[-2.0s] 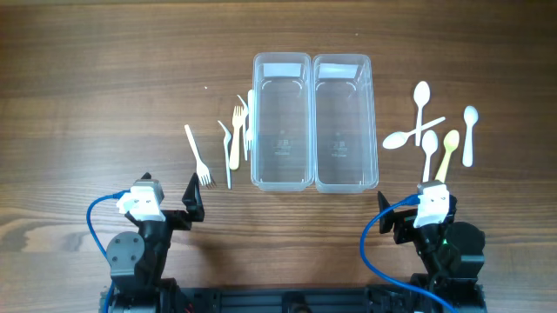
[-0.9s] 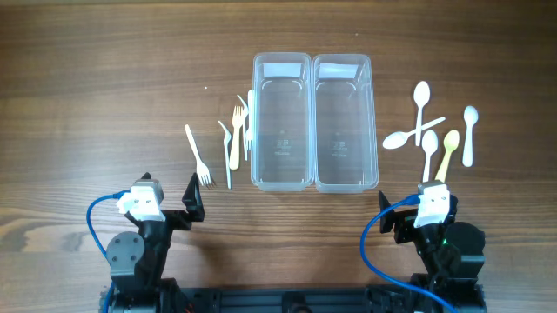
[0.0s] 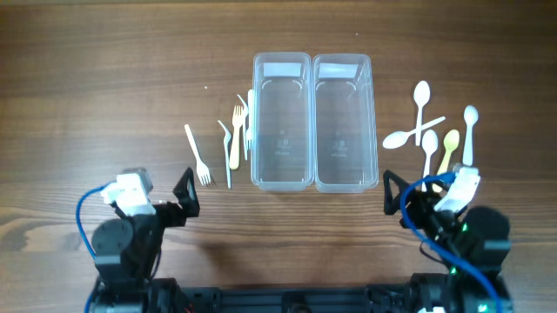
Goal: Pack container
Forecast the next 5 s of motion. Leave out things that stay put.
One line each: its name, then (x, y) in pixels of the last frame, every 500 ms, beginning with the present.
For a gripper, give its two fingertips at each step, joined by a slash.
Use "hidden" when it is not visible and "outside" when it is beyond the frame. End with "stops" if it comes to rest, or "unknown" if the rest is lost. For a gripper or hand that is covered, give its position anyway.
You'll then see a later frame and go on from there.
yellow plastic spoon: (446, 160) (446, 160) (446, 160) (447, 161) (449, 162) (441, 159) (393, 139) (345, 119) (336, 128) (327, 137) (321, 142)
robot's left gripper: (146, 175)/(189, 171) (138, 137)/(183, 128) (132, 141)/(178, 132) stops
robot's right gripper: (387, 174)/(424, 178) (414, 104)/(456, 117) (423, 126)/(463, 139) (437, 147)/(468, 167) (435, 159)/(456, 173) (447, 166)/(449, 167) (448, 133)/(450, 134) (343, 120)/(346, 120) (366, 96)/(387, 97) (482, 118)/(503, 131) (473, 115)/(494, 119)

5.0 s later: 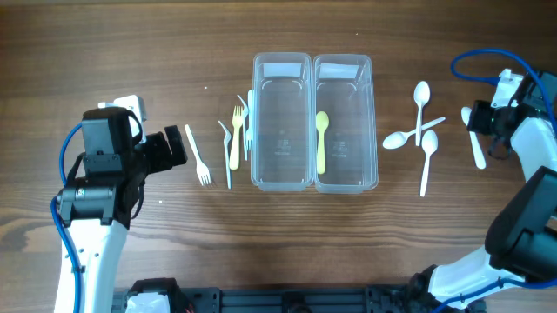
short off-white plastic spoon: (473, 137) (473, 137) (464, 152) (444, 131) (393, 122) (331, 134) (328, 143) stops
robot's right gripper: (473, 115)/(494, 119) (461, 133)/(476, 136) (460, 153)/(463, 155) (452, 151)/(455, 153) (374, 113)/(377, 113) (332, 129)/(345, 129) (437, 103)/(461, 112) (425, 146)/(443, 154) (424, 156)/(435, 161) (428, 159)/(432, 161) (433, 166)/(433, 166)

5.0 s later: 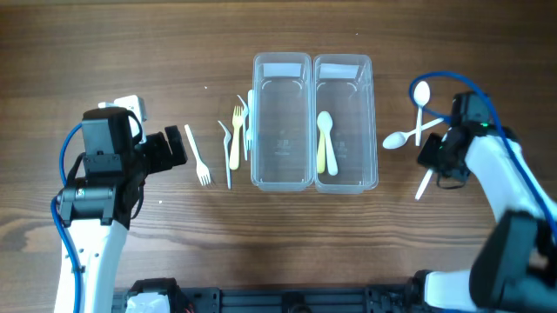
white plastic spoon: (433, 169) (379, 127) (357, 145) (348, 152) stops
white plastic spoon: (420, 111) hidden hidden (420, 111) (420, 111) (420, 111) (420, 111) (419, 112) (389, 118) (359, 124) (340, 128)
robot's right gripper: (433, 166)/(433, 166) (380, 122)/(380, 122) (337, 136)/(352, 133) (414, 97)/(429, 101) (402, 101)/(416, 112) (429, 109)/(448, 117) (416, 112)/(433, 115) (418, 115)/(419, 115) (422, 68)/(423, 68) (337, 119)/(339, 119) (374, 72)/(391, 77)

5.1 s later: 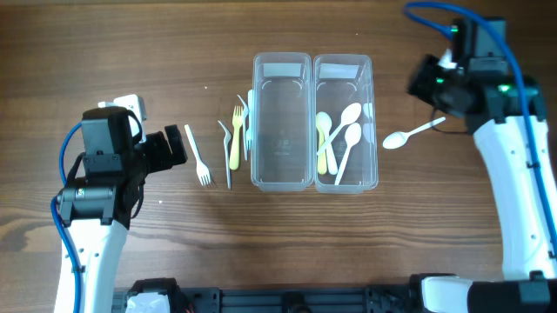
white plastic spoon: (413, 133) (413, 133) (413, 133) (420, 130) (429, 126) (425, 120) (354, 105) (343, 117) (346, 113) stops
robot's left gripper: (132, 145)/(178, 135) (132, 145)/(178, 135) (132, 146)/(178, 136) (132, 146)/(178, 136) (132, 146)/(178, 136) (132, 146)/(178, 136) (132, 146)/(178, 136) (134, 145)/(179, 136) (154, 148)/(191, 138) (172, 165)/(193, 154) (183, 162)/(202, 153)
robot's right gripper: (405, 74)/(421, 82) (416, 123)/(426, 136) (407, 132)/(414, 142) (407, 135)/(412, 141) (416, 142)/(417, 142) (433, 117)/(434, 118) (348, 100)/(349, 100) (347, 99)/(372, 99) (471, 93)/(511, 119) (461, 99)/(501, 126) (461, 99)/(501, 126)

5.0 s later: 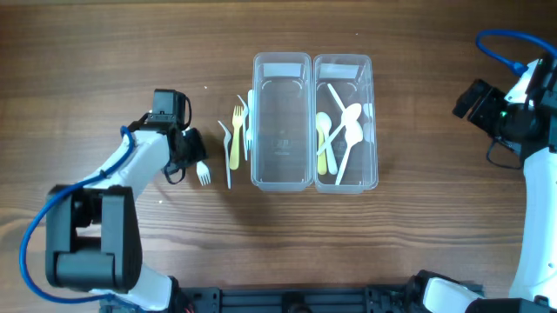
white plastic fork: (198, 156) (199, 151) (201, 138) (285, 117) (290, 139) stops
white plastic fork: (226, 154) (226, 154) (226, 154) (226, 154) (226, 154) (226, 154) (223, 154) (217, 155) (215, 153) (226, 147) (273, 126)
robot's left gripper: (183, 161)/(202, 153) (186, 159)/(188, 158) (199, 136)/(200, 136) (287, 106)/(287, 106) (269, 115)/(295, 120) (199, 118)/(223, 115) (212, 139)/(228, 137) (214, 139)/(229, 137) (219, 145)/(220, 145) (214, 128)/(214, 128) (281, 114)/(281, 114)

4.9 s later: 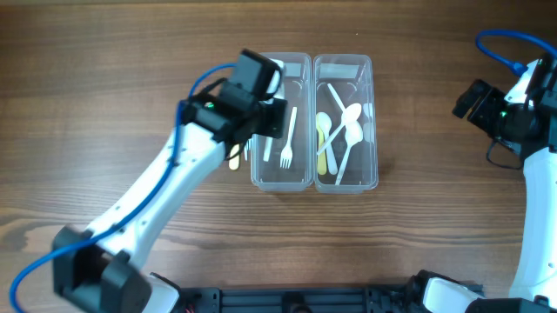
yellow plastic spoon: (321, 142) (323, 142) (326, 143) (330, 144) (339, 145) stops
short off-white plastic spoon: (328, 143) (330, 143) (332, 143) (336, 144) (345, 144) stops
white plastic spoon: (348, 152) (350, 152) (352, 152) (356, 152) (365, 153) stops
white plastic spoon: (340, 128) (342, 128) (345, 128) (349, 128) (359, 129) stops
white plastic spoon: (346, 113) (347, 113) (349, 114) (353, 114) (361, 115) stops
white plastic fork: (290, 139) (292, 139) (294, 140) (299, 140) (307, 141) (307, 141) (307, 141) (307, 141) (307, 141) (312, 152) (314, 156)
white plastic fork: (272, 124) (276, 131) (280, 137) (285, 142) (293, 143) (293, 143) (293, 143) (293, 143) (293, 143) (286, 144) (284, 145)
yellow plastic fork: (236, 137) (236, 137) (236, 137) (236, 137) (236, 137) (236, 137) (234, 137) (238, 107) (305, 129) (304, 124) (303, 123)
clear plastic container: (283, 122) (285, 122) (288, 122) (293, 123) (301, 123) stops
clear plastic container: (345, 123) (347, 124) (350, 124) (355, 125) (364, 125) stops
robot's left gripper: (275, 112)/(275, 112) (266, 110)/(290, 114) (228, 111)/(228, 111) (263, 129)/(263, 129) (230, 125)/(242, 126) (229, 130)/(242, 130) (236, 133)/(237, 133) (241, 95)/(243, 96) (305, 120)/(313, 121) (243, 88)/(261, 86) (229, 110)/(245, 110)

